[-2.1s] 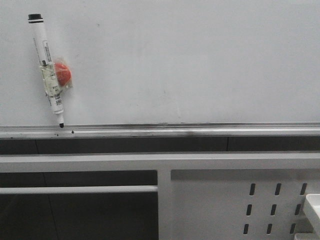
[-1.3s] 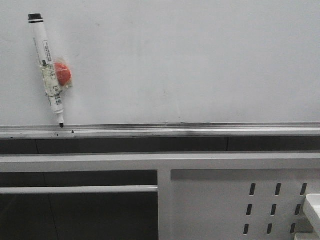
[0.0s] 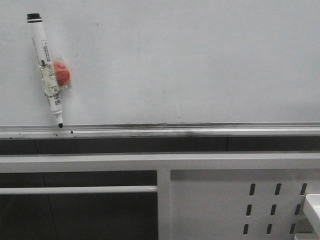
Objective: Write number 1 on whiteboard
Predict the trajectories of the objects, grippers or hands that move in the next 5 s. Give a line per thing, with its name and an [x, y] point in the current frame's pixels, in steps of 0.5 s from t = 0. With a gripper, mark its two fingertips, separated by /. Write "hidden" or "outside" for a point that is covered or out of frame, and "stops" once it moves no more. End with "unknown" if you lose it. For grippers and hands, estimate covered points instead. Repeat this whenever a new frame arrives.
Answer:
white marker with taped red magnet: [50, 71] [50, 71] [50, 71] [50, 71] [50, 71] [50, 70] [51, 70] [93, 76] [125, 73] [115, 66] [118, 58]
left gripper: outside outside [7, 58]/[0, 58] [55, 92]/[21, 90] [66, 108]/[24, 101] [70, 106]/[38, 101] [73, 104]/[51, 101] [104, 118]/[87, 111] [115, 122]/[100, 107] [96, 114]/[82, 93] [102, 105]/[86, 85]
right gripper: outside outside outside outside outside outside outside outside [194, 38]/[196, 21] [142, 17]/[148, 10] [136, 22]/[142, 17]

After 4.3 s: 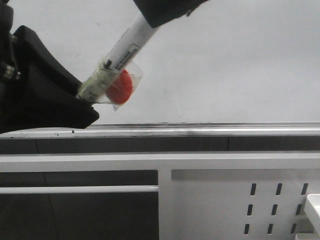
white marker with taped red magnet: [114, 69] [117, 61] [119, 53] [133, 42] [165, 26] [196, 10] [217, 0] [218, 0] [213, 0] [197, 40] [170, 73]
left gripper: [94, 117]/[80, 97] [99, 109]/[84, 89] [105, 100]/[89, 81] [108, 95]/[91, 76] outside outside outside outside outside outside outside
right gripper: [145, 15]/[151, 8] [138, 20]/[144, 14] [132, 25]/[138, 20] [128, 28]/[134, 24] outside outside outside outside outside [204, 27]/[208, 21] [175, 60]/[182, 55]

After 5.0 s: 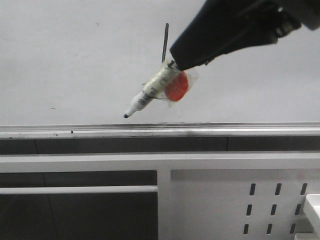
white marker with taped red magnet: [170, 73] [147, 55] [123, 36] [113, 29] [112, 29] [97, 34] [62, 48] [26, 62] [24, 68] [37, 71] [47, 68]
left gripper: outside outside [98, 89]/[78, 64] [97, 90]/[77, 67] [95, 92]/[77, 71] [84, 95]/[66, 78] [58, 100]/[39, 88] [33, 105]/[12, 98] [49, 108]/[23, 104] [75, 108]/[41, 104] [91, 101]/[52, 99]
right gripper: [175, 60]/[182, 55] [154, 36]/[164, 33] [133, 13]/[147, 11] outside outside outside outside [242, 13]/[253, 9] [242, 13]/[252, 9] stops

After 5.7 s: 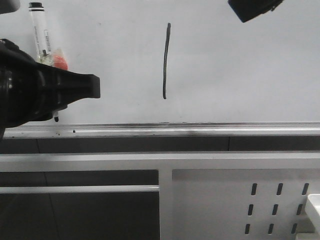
left gripper: [98, 86]/[58, 90] [94, 82]/[55, 89] [82, 75]/[46, 76] [71, 68]/[36, 64] [34, 40]/[16, 38] [3, 17]/[0, 18] [5, 17]/[0, 19] outside outside outside outside
right gripper: [237, 13]/[247, 8] [237, 14]/[248, 10] [240, 11]/[250, 7] [243, 7]/[253, 4] outside outside outside outside outside outside outside

